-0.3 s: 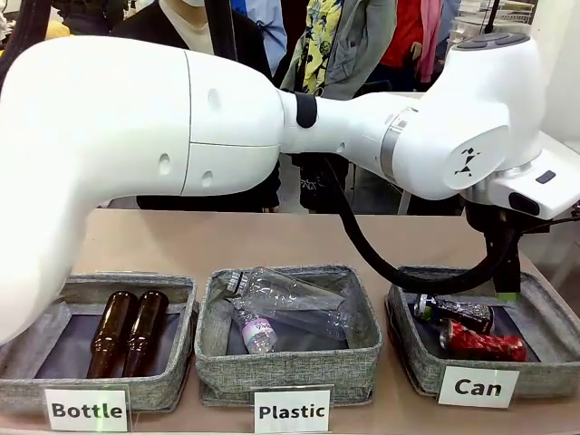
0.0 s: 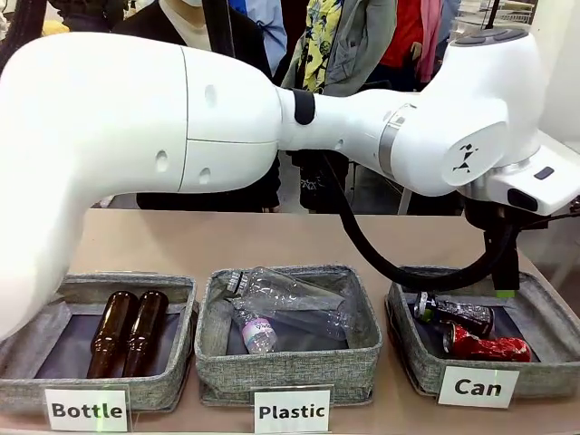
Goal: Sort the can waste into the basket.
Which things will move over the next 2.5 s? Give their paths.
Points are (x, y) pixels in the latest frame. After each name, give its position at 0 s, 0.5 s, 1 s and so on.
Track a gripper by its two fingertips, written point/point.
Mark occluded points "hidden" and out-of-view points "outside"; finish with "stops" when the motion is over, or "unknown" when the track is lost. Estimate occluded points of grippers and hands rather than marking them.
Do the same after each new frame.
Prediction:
robot's left gripper: (508, 293)/(502, 250) (477, 266)/(465, 229) (323, 204)/(303, 190) (152, 238)/(152, 255) (146, 241)/(150, 260) (146, 238)/(149, 257)
robot's right gripper: outside outside (499, 227)/(493, 200) (405, 248)/(401, 216) (396, 247)/(395, 212) (398, 246)/(396, 211)

